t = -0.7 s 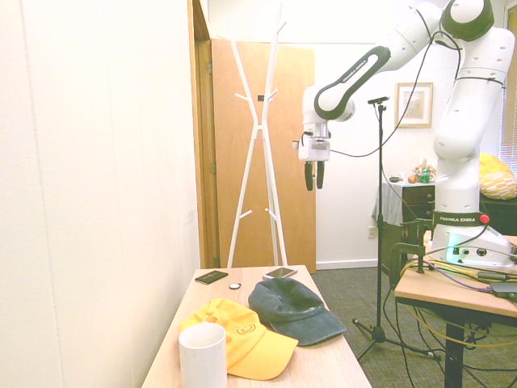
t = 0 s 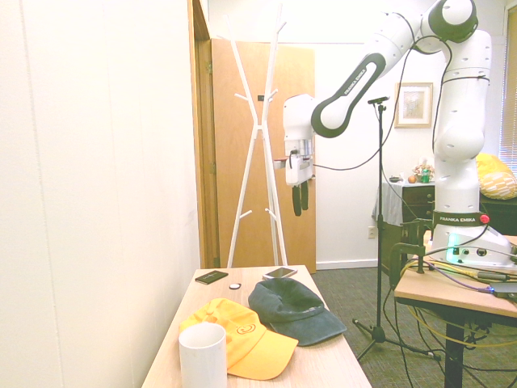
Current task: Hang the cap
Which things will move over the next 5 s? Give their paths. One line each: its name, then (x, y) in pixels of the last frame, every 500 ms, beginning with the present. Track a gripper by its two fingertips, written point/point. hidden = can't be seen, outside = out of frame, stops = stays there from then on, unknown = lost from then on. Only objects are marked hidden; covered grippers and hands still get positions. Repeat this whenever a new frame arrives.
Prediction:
robot gripper: (298, 216)/(305, 210) (293, 246)/(298, 239) (289, 276)/(291, 268) (283, 298)/(285, 291) (275, 290)/(277, 283) (272, 285)/(273, 278) (274, 285)/(275, 280) (277, 287)/(277, 281) (279, 289)/(279, 283) (285, 292)/(284, 285) (293, 295)/(292, 288)

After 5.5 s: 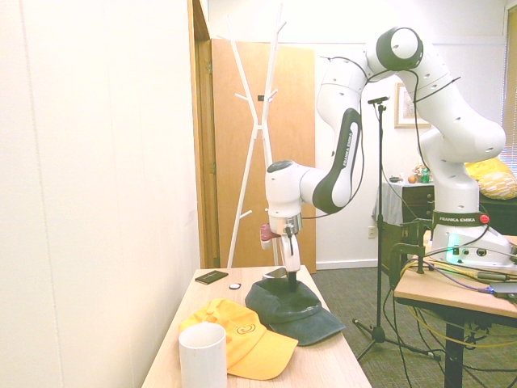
dark green baseball cap: (292, 312) (291, 309) (287, 300) (268, 245) (259, 158) (267, 109) (271, 106) (274, 108) (273, 118) (274, 121) (274, 122)
robot gripper: (292, 293)/(292, 290) (290, 289)/(289, 287) (284, 276)/(284, 274) (265, 213)/(265, 212) (260, 129)/(262, 128) (270, 81)/(271, 80) (273, 80)/(275, 79) (275, 82)/(277, 82) (273, 91)/(275, 90) (270, 94)/(276, 90) (267, 96)/(278, 88)

